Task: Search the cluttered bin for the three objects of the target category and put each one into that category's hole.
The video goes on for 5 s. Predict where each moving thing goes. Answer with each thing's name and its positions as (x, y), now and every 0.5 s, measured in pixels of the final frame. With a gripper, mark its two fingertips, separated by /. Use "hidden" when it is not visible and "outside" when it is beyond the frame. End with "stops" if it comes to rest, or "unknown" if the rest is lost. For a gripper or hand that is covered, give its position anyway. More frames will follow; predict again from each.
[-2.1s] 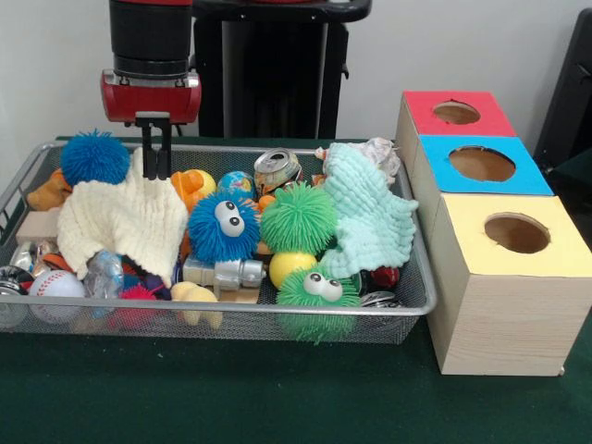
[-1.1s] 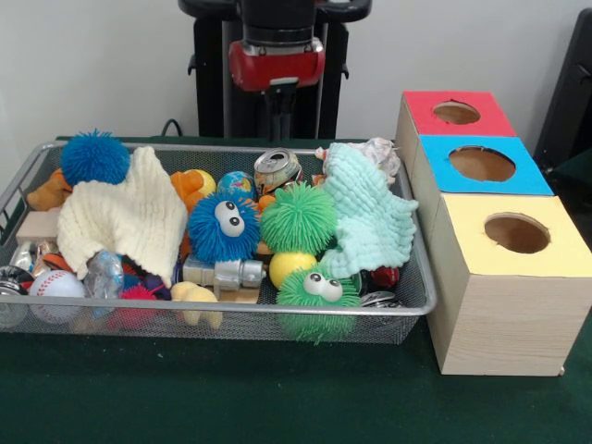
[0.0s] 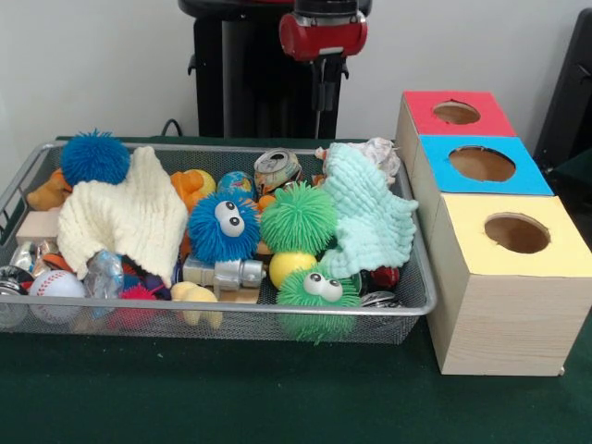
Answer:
robot gripper: (317, 110)/(327, 110) (340, 125)/(352, 123) (352, 124)/(362, 122) (348, 117)/(381, 111) (350, 112)/(384, 106) (357, 120)/(389, 114) (354, 123)/(386, 118) (350, 126)/(382, 121) (353, 132)/(384, 127) (355, 135)/(386, 130) (357, 139)/(389, 135)

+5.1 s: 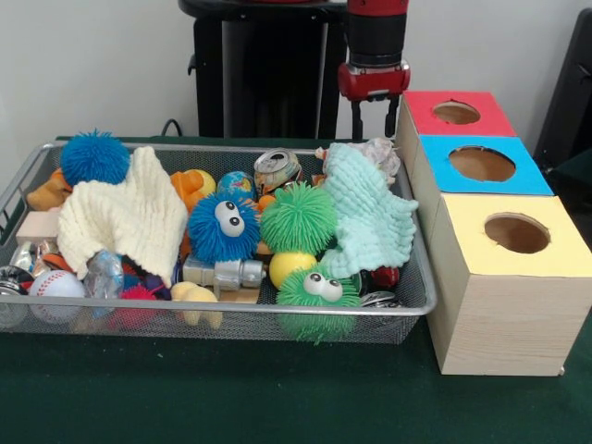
robot gripper: (357, 140)/(389, 136) (360, 146)/(392, 142) (363, 152)/(394, 148) (364, 151)/(396, 147) (363, 136)/(394, 132) (358, 113)/(392, 110) (355, 97)/(393, 96) (348, 95)/(388, 96) (338, 115)/(380, 116) (340, 146)/(383, 147) (349, 157)/(390, 157)

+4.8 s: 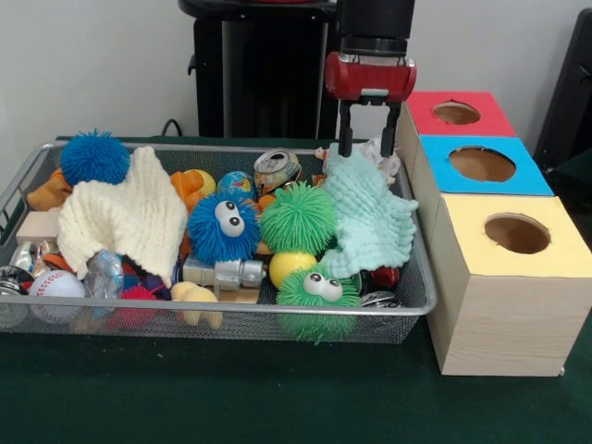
crumpled colorful plastic bag: (360, 168) (360, 168) (360, 168) (360, 169) (360, 169) (360, 169) (358, 170) (357, 175) (355, 179) (357, 160) (359, 127)
robot gripper: (344, 155)/(386, 156) (355, 159)/(395, 159) (361, 161)/(401, 160) (360, 163)/(399, 163) (357, 167)/(395, 165) (355, 160)/(393, 158) (351, 158)/(388, 159) (347, 164)/(381, 166) (352, 168)/(370, 170) (358, 146)/(371, 146) (362, 107)/(378, 106)

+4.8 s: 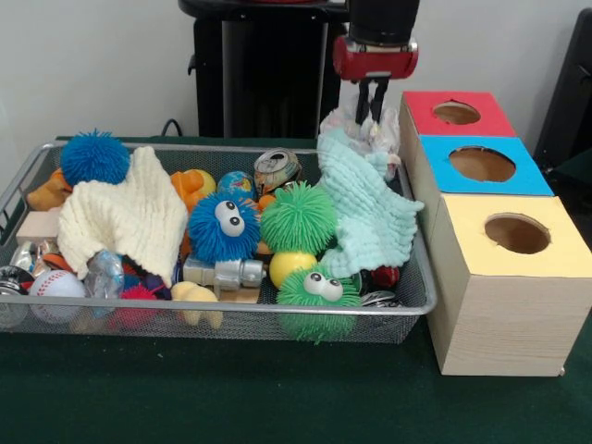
crumpled colorful plastic bag: (359, 141) (361, 94) (369, 88) (388, 86) (443, 82) (498, 86) (501, 109) (522, 117) (549, 105) (548, 99) (545, 97)
mint green cloth: (366, 205) (365, 223) stops
robot gripper: (360, 123)/(376, 122) (366, 69)/(383, 68) (375, 56)/(392, 54) (393, 51)/(413, 48) (444, 47)/(464, 43) (497, 53)/(518, 43) (499, 78)/(519, 69) (518, 86)/(538, 78) (545, 74)/(565, 66) (548, 68)/(569, 60) (547, 65)/(570, 55)

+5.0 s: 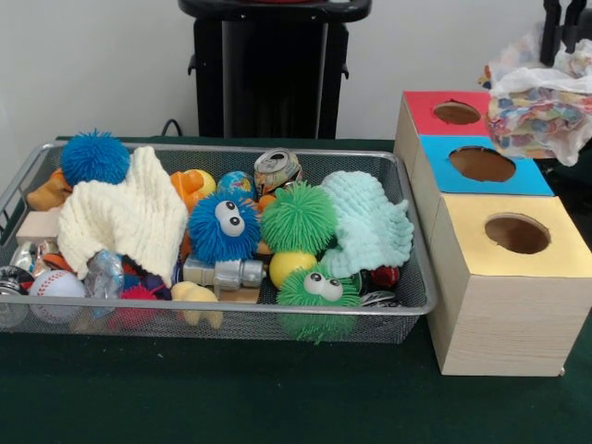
crumpled colorful plastic bag: (545, 97) (521, 125) (518, 153) (517, 162) (521, 161) (531, 158) (538, 161) (537, 174) (529, 189) stops
robot gripper: (547, 65)/(570, 55) (518, 90)/(540, 80) (514, 118)/(537, 109) (512, 127)/(536, 118) (519, 126)/(543, 117) (530, 124)/(553, 116) (536, 128)/(559, 119) (534, 140)/(556, 132) (527, 159)/(549, 150) (528, 166)/(548, 159) (532, 164)/(552, 157)

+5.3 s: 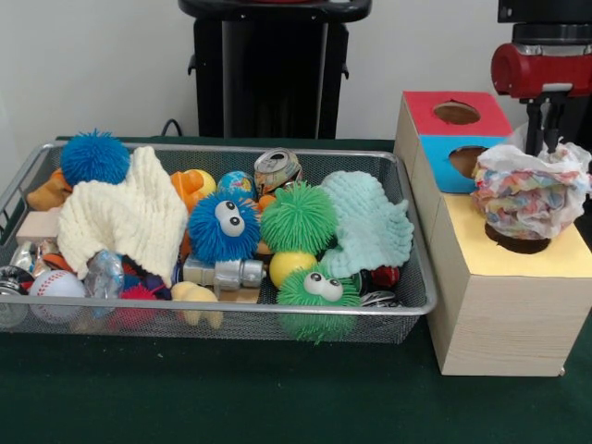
crumpled colorful plastic bag: (531, 187) (535, 175) (537, 167) (537, 169) (535, 183) (531, 190) (527, 191) (522, 190) (511, 185) (501, 180) (500, 177)
robot gripper: (532, 159)/(551, 153) (534, 143)/(556, 135) (536, 133)/(560, 124) (535, 134)/(559, 126) (534, 147)/(557, 139) (530, 155)/(553, 147) (525, 156)/(549, 148) (520, 156)/(543, 147) (509, 152)/(532, 144) (502, 147)/(524, 140) (500, 144)/(523, 137)

